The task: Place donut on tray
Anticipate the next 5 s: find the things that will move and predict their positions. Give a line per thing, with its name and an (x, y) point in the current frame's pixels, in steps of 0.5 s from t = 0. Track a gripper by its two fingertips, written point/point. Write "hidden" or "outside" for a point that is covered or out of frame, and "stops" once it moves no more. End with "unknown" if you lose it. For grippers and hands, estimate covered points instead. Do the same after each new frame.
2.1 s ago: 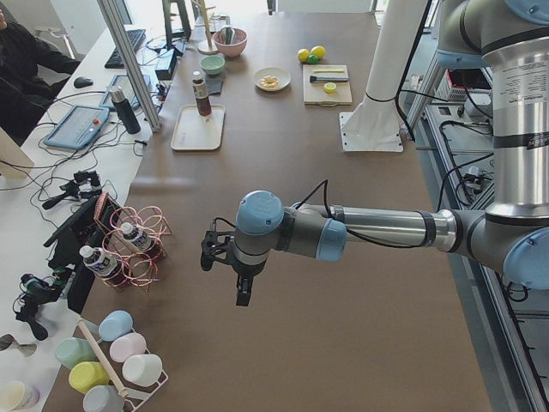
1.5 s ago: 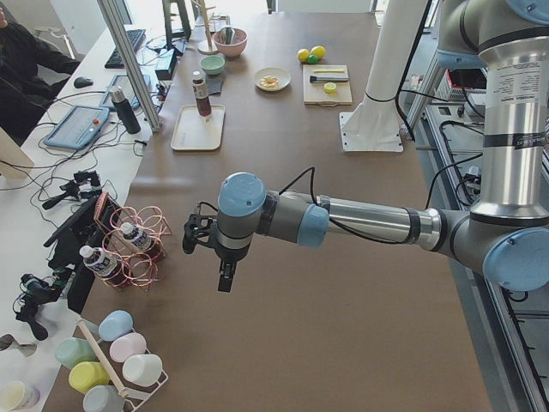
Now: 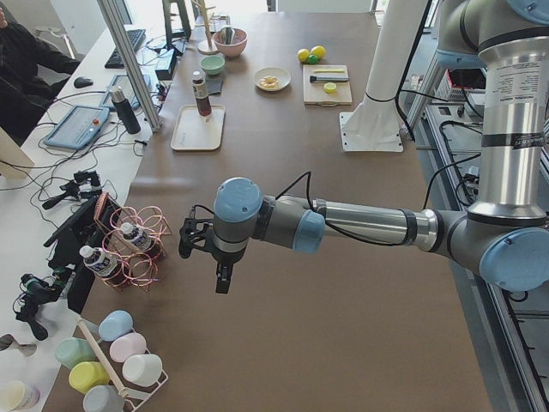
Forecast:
robot's left gripper: (221, 287)/(225, 255) (225, 288)/(231, 256) (225, 288)/(230, 255) (230, 288)/(235, 255) (231, 294)/(237, 261) (236, 297)/(242, 264) (243, 300)/(249, 267) stops
robot's right gripper: (269, 11)/(269, 3) (269, 11)/(269, 3) (268, 11)/(268, 4) (270, 8)/(269, 1) (270, 8)/(270, 1) (268, 14)/(267, 7) (268, 22)/(268, 15) (269, 44)/(268, 38) (276, 64)/(275, 56) (276, 69)/(275, 62) (275, 72)/(274, 65)

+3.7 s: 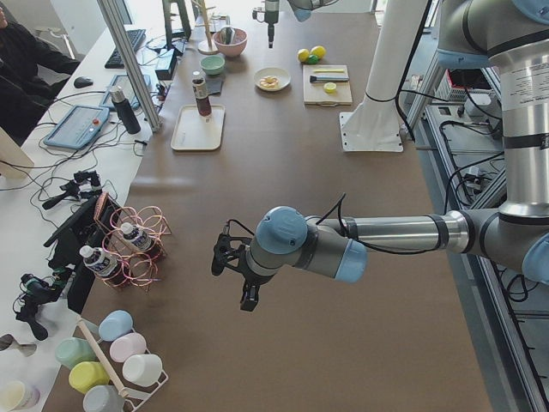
cream round plate: (272, 79) (272, 79) (272, 79) (272, 78) (270, 73) (268, 67) (265, 64) (262, 70) (258, 77) (258, 85) (260, 95)
golden twisted donut: (269, 82) (269, 82) (269, 82) (268, 81) (268, 76) (267, 70) (266, 67) (262, 74) (258, 80) hidden hidden
robot's left gripper: (243, 302)/(250, 268) (243, 302)/(249, 268) (241, 301)/(248, 268) (240, 300)/(247, 267) (238, 298)/(245, 264) (235, 295)/(242, 262) (229, 284)/(238, 252) (216, 235)/(220, 206) (220, 178)/(221, 153) (239, 140)/(240, 118) (250, 125)/(252, 106)
robot's right gripper: (272, 54)/(271, 47) (276, 67)/(275, 59) (276, 71)/(274, 63) (275, 72)/(274, 67) (275, 70)/(275, 69) (271, 60)/(271, 60) (265, 53)/(265, 53) (259, 54)/(259, 54) (259, 65)/(259, 65) (261, 76)/(261, 76) (265, 84)/(265, 83)

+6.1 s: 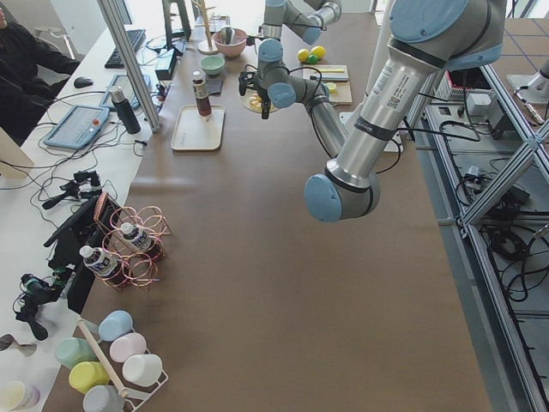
cream round plate: (261, 99) (261, 98) (261, 97) (261, 97) (261, 97) (262, 99) (264, 106) (265, 125) (250, 127) (233, 127) (215, 126)
golden twisted donut: (261, 102) (261, 101) (261, 100) (261, 100) (261, 100) (263, 102) (265, 108) (267, 129) (253, 131) (237, 131) (220, 130)
robot's left gripper: (264, 120)/(265, 105) (265, 113)/(266, 110) (265, 114)/(266, 110) (265, 114)/(266, 111) (266, 112)/(266, 112) (266, 113)/(266, 112) (264, 121)/(264, 121) (266, 140)/(266, 139) (257, 158)/(257, 157) (240, 148)/(240, 147) (227, 139)/(226, 139)
robot's right gripper: (266, 86)/(266, 86) (266, 86)/(266, 86) (266, 85)/(266, 85) (266, 84)/(266, 84) (266, 84)/(266, 84) (264, 84)/(267, 82) (262, 78)/(268, 76) (255, 63)/(262, 61) (259, 52)/(264, 47) (264, 40)/(265, 32) (267, 31)/(267, 23)

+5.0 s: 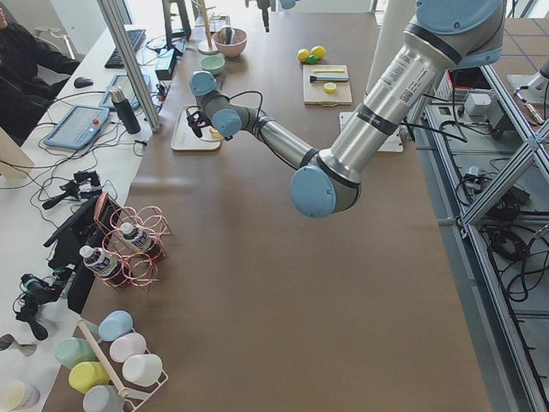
cream round plate: (214, 126) (208, 123) (202, 119) (200, 123) (197, 127) (195, 132) stops
golden twisted donut: (220, 130) (214, 126) (207, 122) (205, 125) (202, 129) (200, 133) (200, 133) hidden hidden hidden (200, 133)
robot's left gripper: (226, 139)/(226, 138) (223, 131)/(222, 130) (219, 130)/(218, 130) (211, 139)/(210, 138) (209, 137)/(209, 137) (212, 142)/(206, 134) (212, 148)/(205, 130) (198, 164)/(197, 145) (190, 185)/(193, 163) (198, 227)/(205, 202) (197, 266)/(208, 238)
robot's right gripper: (268, 31)/(267, 23) (272, 25)/(271, 17) (274, 16)/(272, 8) (274, 13)/(272, 6) stops

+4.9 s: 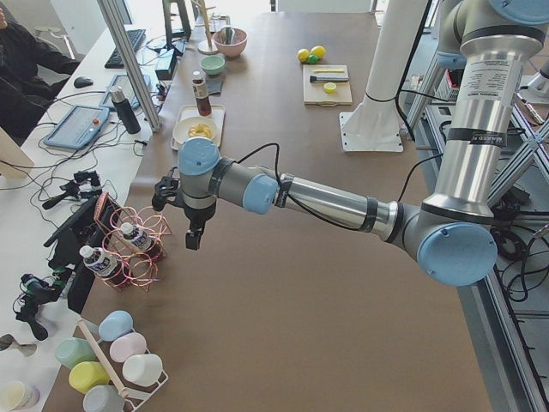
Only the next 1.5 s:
robot's left gripper: (196, 260)/(207, 232) (200, 278)/(211, 250) (202, 284)/(212, 255) (201, 285)/(212, 256)

